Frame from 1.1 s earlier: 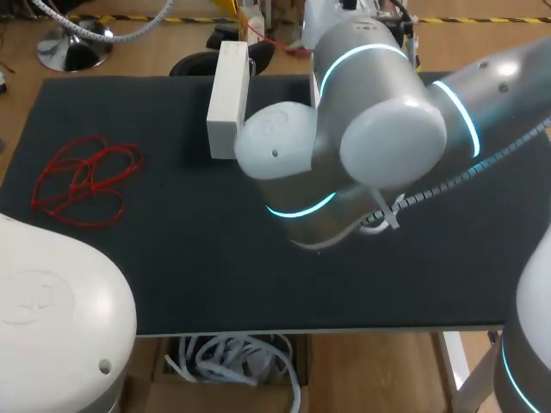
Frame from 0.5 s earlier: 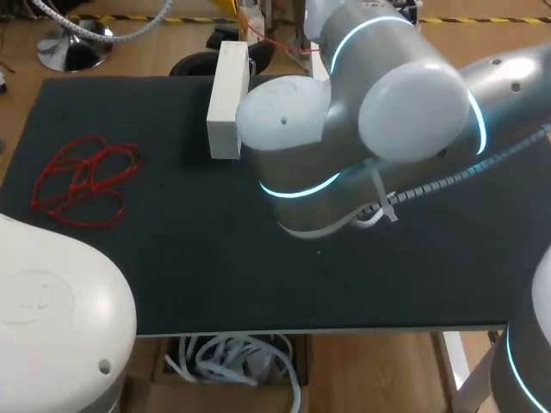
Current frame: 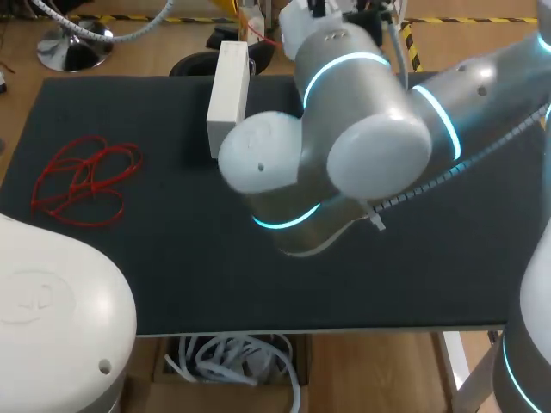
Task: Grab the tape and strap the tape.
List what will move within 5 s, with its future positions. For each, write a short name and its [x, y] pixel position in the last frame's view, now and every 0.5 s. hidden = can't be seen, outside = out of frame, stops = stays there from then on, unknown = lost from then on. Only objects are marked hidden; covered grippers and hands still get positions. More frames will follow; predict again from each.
thin red cord: [277, 42] [267, 36] [264, 33] [262, 31] [260, 28] [259, 27] [257, 25] [257, 24] [258, 22] [260, 21] [267, 19]
robot's right gripper: outside outside outside [299, 1] [297, 5] [294, 5] [289, 6] [279, 8] [265, 6] [255, 7] [249, 7]

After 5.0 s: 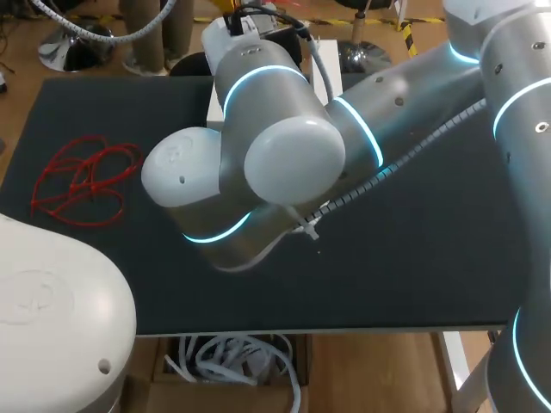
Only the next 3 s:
thin red cord: [267, 19] [272, 19] [275, 24] [277, 28] [280, 33] [226, 79] [158, 123]
robot's left gripper: [232, 4] [232, 4] [232, 4] [232, 4] [232, 4] [199, 41] [121, 101]
robot's right gripper: [249, 7] [249, 7] outside outside outside outside outside

